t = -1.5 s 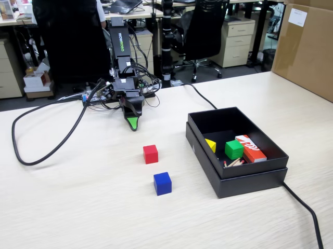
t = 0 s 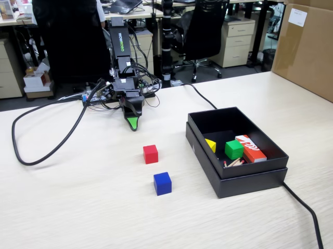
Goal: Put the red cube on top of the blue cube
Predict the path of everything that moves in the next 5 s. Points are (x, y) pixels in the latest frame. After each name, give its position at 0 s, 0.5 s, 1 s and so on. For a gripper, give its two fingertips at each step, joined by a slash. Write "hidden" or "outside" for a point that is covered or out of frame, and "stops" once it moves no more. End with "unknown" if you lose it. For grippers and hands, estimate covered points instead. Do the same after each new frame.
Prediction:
black robot gripper: (134, 130)/(139, 115) (134, 130)/(139, 115) (134, 130)/(138, 116) (133, 131)/(134, 117) (137, 131)/(138, 122) (144, 132)/(149, 128) (152, 132)/(159, 133) (150, 142)/(156, 144) (149, 152)/(153, 155) (149, 153)/(152, 157) (148, 153)/(151, 159)

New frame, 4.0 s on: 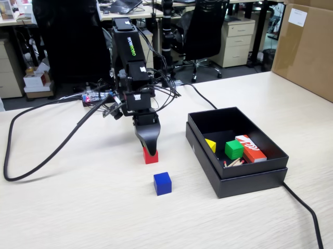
red cube: (150, 154) (150, 154) (150, 153) (152, 148) (157, 141) (160, 158) (161, 169) (163, 174) stops
black robot gripper: (149, 152)/(153, 155) (149, 153)/(152, 157) (148, 153)/(151, 159) (150, 148)/(153, 155) (155, 142)/(157, 149) (158, 160)/(160, 168) (158, 169)/(161, 177) (159, 170)/(163, 176) (154, 153)/(160, 153) (145, 132)/(149, 129) (139, 132)/(142, 120)

